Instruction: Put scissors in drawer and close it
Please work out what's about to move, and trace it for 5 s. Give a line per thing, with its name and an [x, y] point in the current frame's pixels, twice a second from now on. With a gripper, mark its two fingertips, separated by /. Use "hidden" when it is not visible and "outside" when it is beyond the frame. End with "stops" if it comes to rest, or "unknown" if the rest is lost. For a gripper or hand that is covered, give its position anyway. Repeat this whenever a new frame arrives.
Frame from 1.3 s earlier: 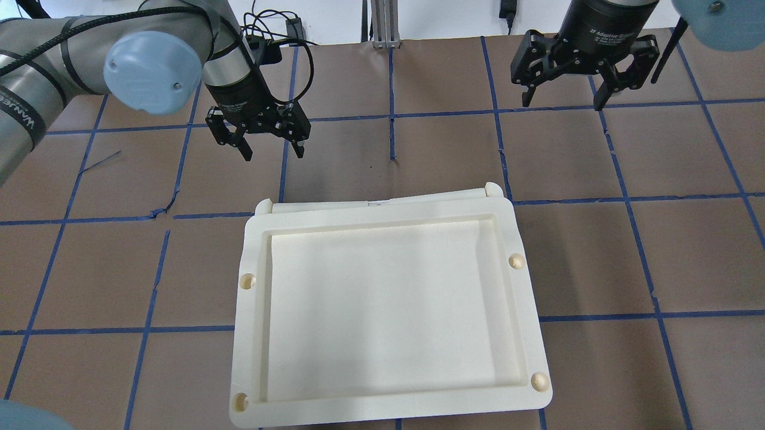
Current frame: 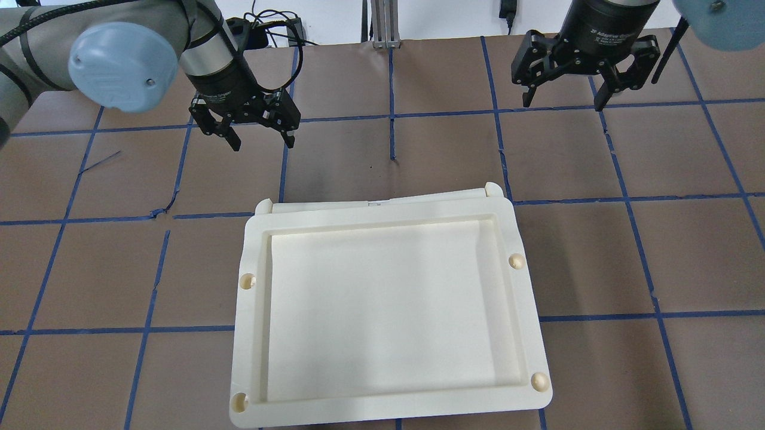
robot's left gripper: [239, 146]/[289, 142] [210, 143]/[261, 137] [209, 148]/[260, 142] [210, 151]/[262, 145] [191, 146]/[246, 142] [152, 145]/[212, 145] [154, 146]/[215, 145] [164, 148]/[223, 145] stops

